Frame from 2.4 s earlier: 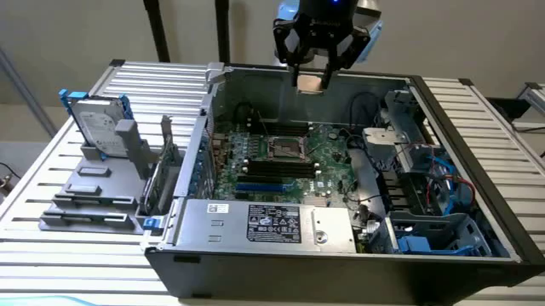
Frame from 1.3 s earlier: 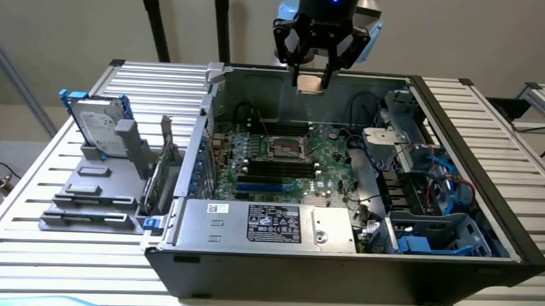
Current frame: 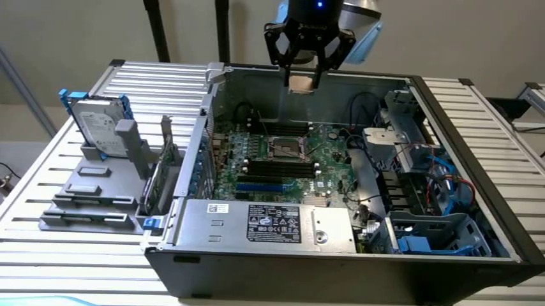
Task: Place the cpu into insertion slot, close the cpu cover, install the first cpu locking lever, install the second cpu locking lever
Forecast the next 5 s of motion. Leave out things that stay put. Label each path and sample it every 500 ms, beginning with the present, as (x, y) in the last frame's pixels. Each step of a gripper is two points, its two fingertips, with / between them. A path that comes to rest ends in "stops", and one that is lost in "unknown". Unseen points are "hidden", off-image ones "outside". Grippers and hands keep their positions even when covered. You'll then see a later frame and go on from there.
square CPU chip: (301, 85) (300, 86) (299, 88) (298, 91) (297, 95) (297, 98) stops
gripper: (312, 86)/(287, 84) (311, 86)/(287, 85) (310, 90)/(286, 88) (309, 93)/(286, 91) (308, 96)/(285, 95) (307, 100)/(285, 98) (307, 101)/(285, 99) stops

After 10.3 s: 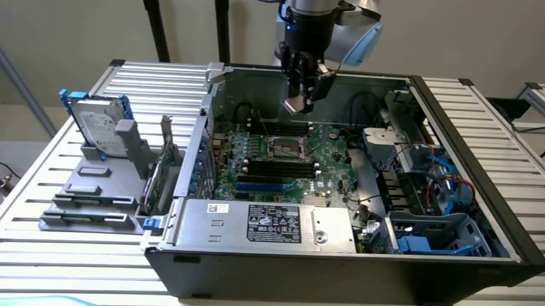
square CPU chip: (296, 105) (296, 105) (296, 105) (296, 105) (295, 106) (295, 109) (295, 112) (294, 116) (294, 119) (292, 121) (291, 123)
gripper: (306, 112)/(294, 100) (305, 112)/(295, 100) (305, 113)/(295, 100) (304, 113)/(296, 100) (303, 115)/(296, 102) (301, 118)/(296, 105) (299, 121)/(296, 108) (298, 125)/(296, 112) (296, 128)/(295, 115) (295, 130)/(294, 117) (294, 133)/(293, 119)

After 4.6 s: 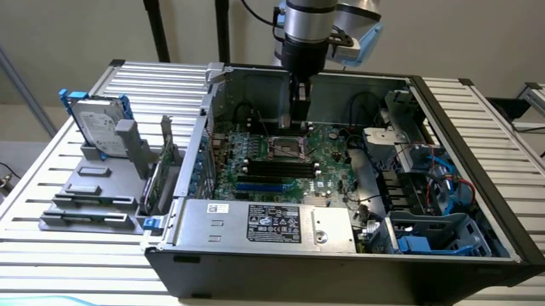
square CPU chip: (292, 122) (291, 124) (290, 126) (290, 128) (289, 130) (289, 132) (289, 134) (289, 136) (289, 139) stops
gripper: (294, 131)/(294, 117) (294, 133)/(293, 120) (293, 136)/(292, 122) (293, 137)/(292, 124) (293, 139)/(291, 126) (292, 142)/(291, 128) (292, 145)/(290, 131) (291, 147)/(290, 134) (291, 149)/(289, 136) stops

